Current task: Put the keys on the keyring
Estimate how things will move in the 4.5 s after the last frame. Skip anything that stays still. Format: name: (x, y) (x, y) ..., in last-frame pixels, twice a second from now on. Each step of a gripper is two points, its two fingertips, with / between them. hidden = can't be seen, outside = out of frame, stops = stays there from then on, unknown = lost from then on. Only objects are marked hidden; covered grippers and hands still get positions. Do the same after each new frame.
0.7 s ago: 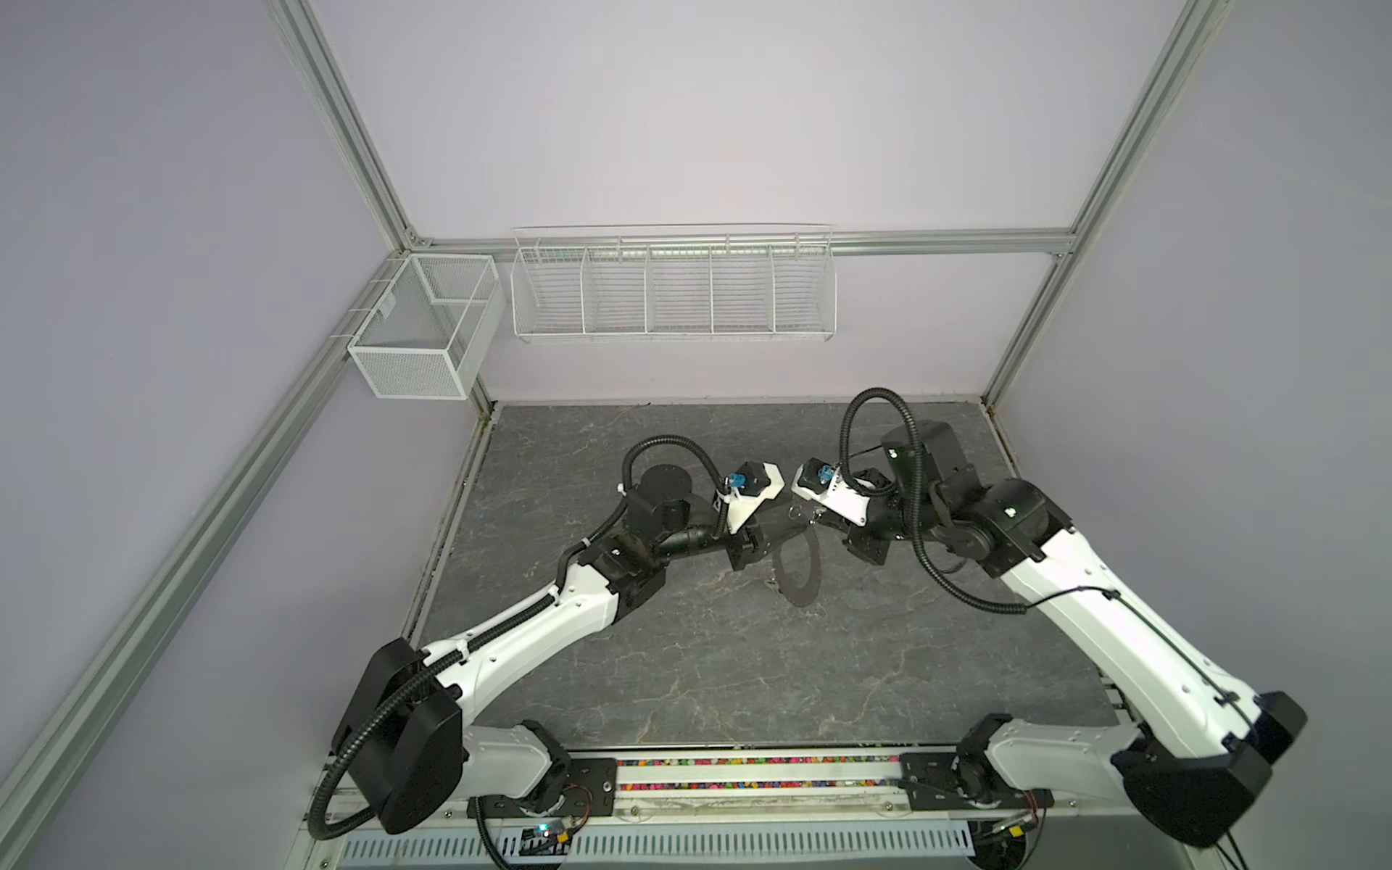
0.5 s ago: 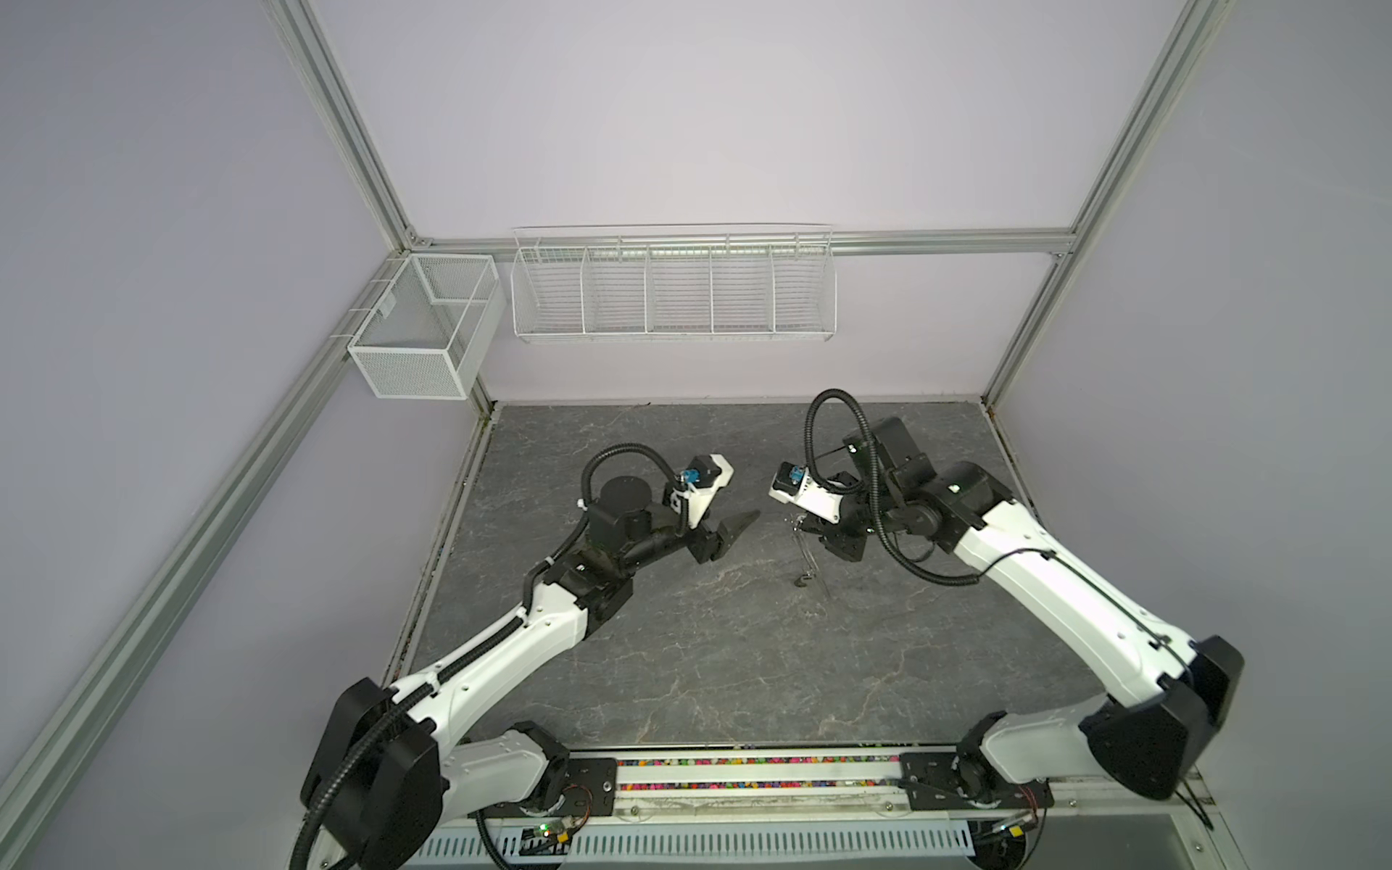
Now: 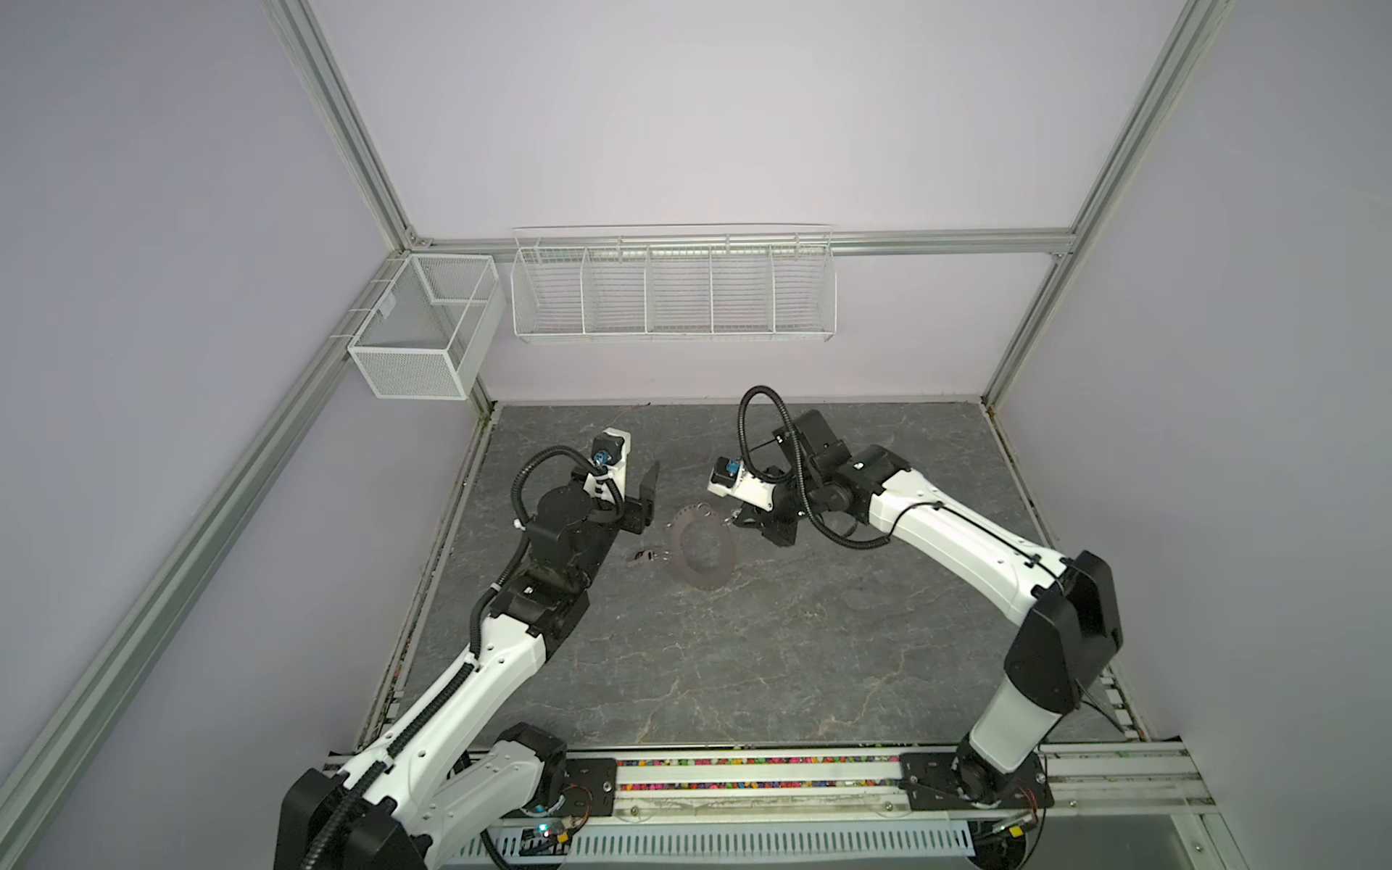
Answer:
large grey keyring disc: (703, 546) (729, 562) (750, 574) stops
black-headed key: (644, 555) (673, 555) (696, 555) stops
robot's left gripper: (612, 453)/(654, 465) (613, 478)/(654, 489) (550, 516)/(600, 514) (535, 521)/(583, 515) (519, 524)/(573, 513) stops
robot's right gripper: (737, 522)/(737, 521) (802, 568)/(802, 565) (849, 560)/(875, 525) (891, 533)/(933, 523) (895, 518)/(937, 509) (897, 520)/(940, 512) stops

